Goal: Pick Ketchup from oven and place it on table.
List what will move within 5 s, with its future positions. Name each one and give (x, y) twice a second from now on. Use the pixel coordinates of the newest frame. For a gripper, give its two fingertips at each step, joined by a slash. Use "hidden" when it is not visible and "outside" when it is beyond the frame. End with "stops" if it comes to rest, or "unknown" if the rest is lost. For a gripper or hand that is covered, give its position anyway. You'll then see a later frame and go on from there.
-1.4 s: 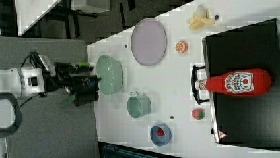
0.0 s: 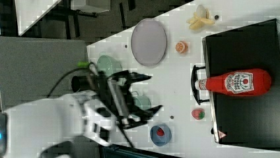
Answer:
red ketchup bottle: (236, 82) (236, 82) (237, 82) (238, 82) (239, 82) (202, 79) (158, 75) (115, 70) (121, 77) (131, 83) (153, 89)
robot gripper: (151, 77)/(162, 106) (201, 78)/(207, 110) (232, 77)/(233, 109) (232, 72)/(232, 103) (233, 68)/(231, 96) (196, 65)/(200, 91) (153, 62)/(162, 87) (109, 60)/(125, 82) (116, 71)/(130, 87) (128, 81)/(138, 92) (147, 84)/(156, 96)

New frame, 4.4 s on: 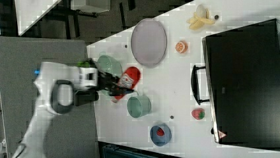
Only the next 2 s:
red ketchup bottle: (127, 82) (148, 88) (170, 93) (173, 93) (172, 92)
robot gripper: (124, 80)/(135, 91) (143, 83)/(152, 95) (162, 86)/(170, 100) (130, 72)/(140, 88) (105, 62)/(117, 79)

